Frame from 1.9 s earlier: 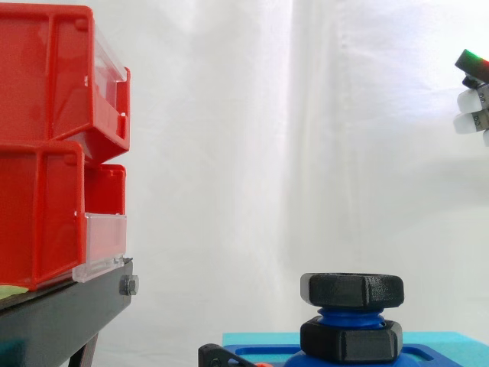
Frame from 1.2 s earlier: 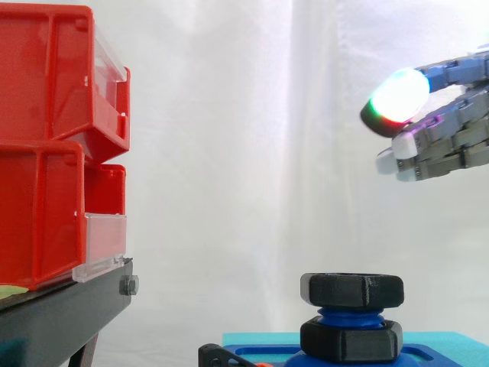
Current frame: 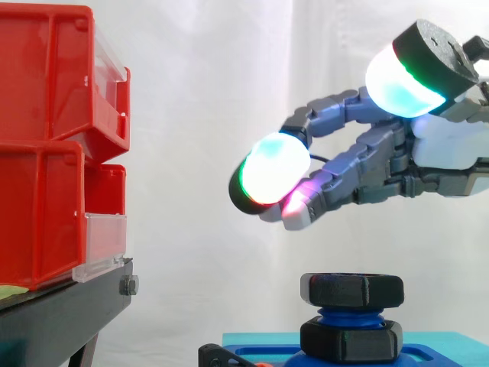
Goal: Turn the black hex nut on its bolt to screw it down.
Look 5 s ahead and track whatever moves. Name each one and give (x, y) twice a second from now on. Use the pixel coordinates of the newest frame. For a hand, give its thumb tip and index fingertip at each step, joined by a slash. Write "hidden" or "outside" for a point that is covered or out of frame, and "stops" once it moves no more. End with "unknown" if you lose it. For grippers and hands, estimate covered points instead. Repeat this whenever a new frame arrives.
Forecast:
five-fingered robot hand: (374, 88)/(258, 201) (335, 116)/(220, 234) (313, 193)/(194, 284) (306, 179)/(201, 278) (340, 190)/(223, 283) (360, 205)/(240, 290) (360, 219)/(246, 294) (364, 228)/(255, 297) (375, 231)/(264, 301) (384, 238)/(270, 308) (392, 245)/(276, 315)

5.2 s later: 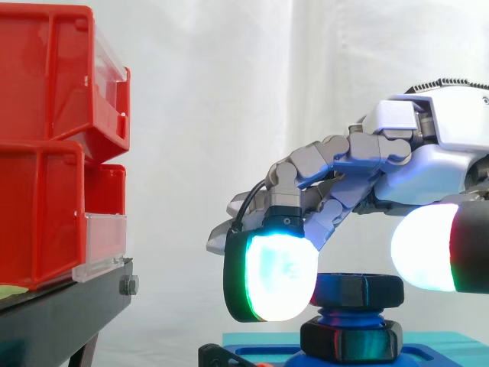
five-fingered robot hand: (395, 248)/(279, 317) (391, 238)/(280, 310) (388, 228)/(281, 302) (385, 210)/(281, 284) (385, 174)/(280, 247) (389, 175)/(271, 252) (384, 193)/(259, 271) (371, 217)/(246, 291) (378, 237)/(253, 307) (380, 237)/(253, 308) (387, 242)/(266, 320)

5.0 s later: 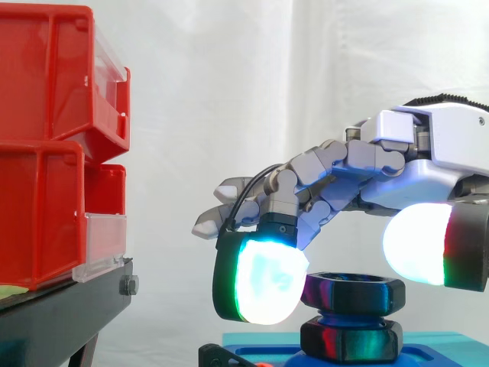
five-fingered robot hand: (387, 242)/(266, 320) (401, 247)/(279, 328) (405, 248)/(285, 328) (407, 247)/(288, 324) (408, 243)/(286, 314) (407, 242)/(288, 308) (413, 241)/(304, 303) (409, 231)/(307, 290) (396, 215)/(283, 282) (396, 212)/(273, 290) (399, 216)/(279, 298)

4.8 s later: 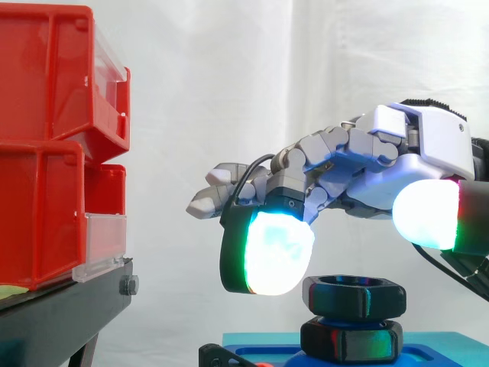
five-fingered robot hand: (396, 212)/(274, 291) (403, 223)/(288, 307) (407, 234)/(287, 308) (410, 238)/(287, 302) (415, 228)/(315, 289) (412, 173)/(311, 234) (408, 189)/(283, 256) (385, 228)/(256, 296) (381, 237)/(259, 315) (384, 239)/(268, 318) (387, 242)/(276, 320)

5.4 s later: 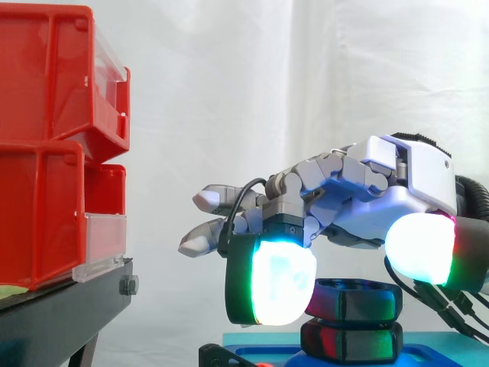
five-fingered robot hand: (390, 244)/(282, 321) (396, 255)/(283, 323) (410, 262)/(299, 319) (406, 221)/(296, 274) (402, 179)/(294, 229) (386, 149)/(276, 206) (340, 194)/(228, 262) (331, 251)/(207, 320) (342, 275)/(212, 348) (351, 258)/(228, 335) (360, 233)/(248, 312)

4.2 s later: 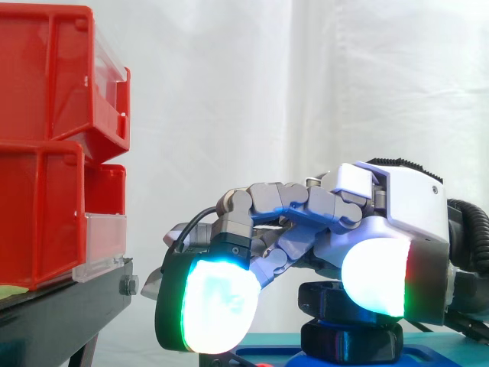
five-fingered robot hand: (345, 273)/(216, 349) (355, 248)/(236, 326) (364, 224)/(257, 302) (367, 224)/(266, 305) (371, 240)/(273, 323) (370, 231)/(276, 312) (370, 235)/(278, 311) (372, 245)/(278, 320) (377, 251)/(279, 320) (384, 254)/(282, 316) (389, 246)/(290, 300)

